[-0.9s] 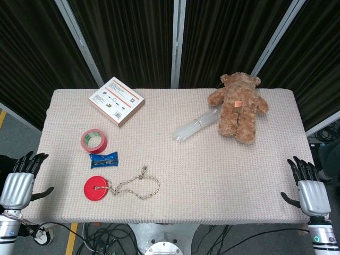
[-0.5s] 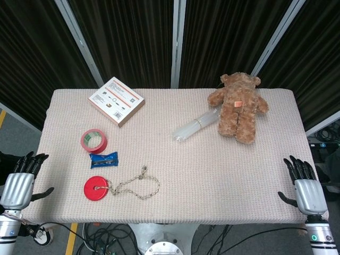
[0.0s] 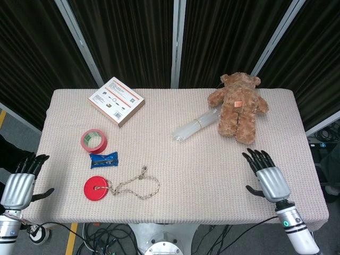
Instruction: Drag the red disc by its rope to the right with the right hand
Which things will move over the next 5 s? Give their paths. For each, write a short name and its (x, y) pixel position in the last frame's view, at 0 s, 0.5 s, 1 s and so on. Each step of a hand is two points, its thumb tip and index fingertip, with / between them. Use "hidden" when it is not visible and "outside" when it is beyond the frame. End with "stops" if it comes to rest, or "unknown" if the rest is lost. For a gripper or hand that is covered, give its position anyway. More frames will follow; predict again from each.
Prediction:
red disc: (96, 188) (96, 188) (96, 188) (96, 188) (96, 188) (96, 188) (96, 188) (99, 187) (124, 178) (177, 166) (223, 163)
braided rope loop: (133, 185) (133, 185) (133, 185) (133, 185) (133, 186) (134, 189) (133, 186) (136, 178) (163, 166) (221, 157) (268, 157)
left robot hand: (54, 189)/(49, 156) (51, 189)/(46, 156) (47, 190)/(41, 157) (44, 190)/(36, 157) (42, 191)/(35, 158) (42, 191)/(35, 158) (41, 190)/(34, 158) (43, 190)/(35, 157) (44, 190)/(37, 157) (47, 190)/(41, 157) (51, 190)/(45, 157)
right robot hand: (246, 186)/(242, 153) (188, 184)/(169, 157) (161, 186)/(140, 163) (150, 186)/(132, 168) (150, 185)/(139, 175) (151, 185)/(146, 179) (152, 181)/(147, 177) (162, 174)/(157, 169) (193, 163)/(189, 157) (254, 158)/(251, 151) (304, 161)/(304, 152)

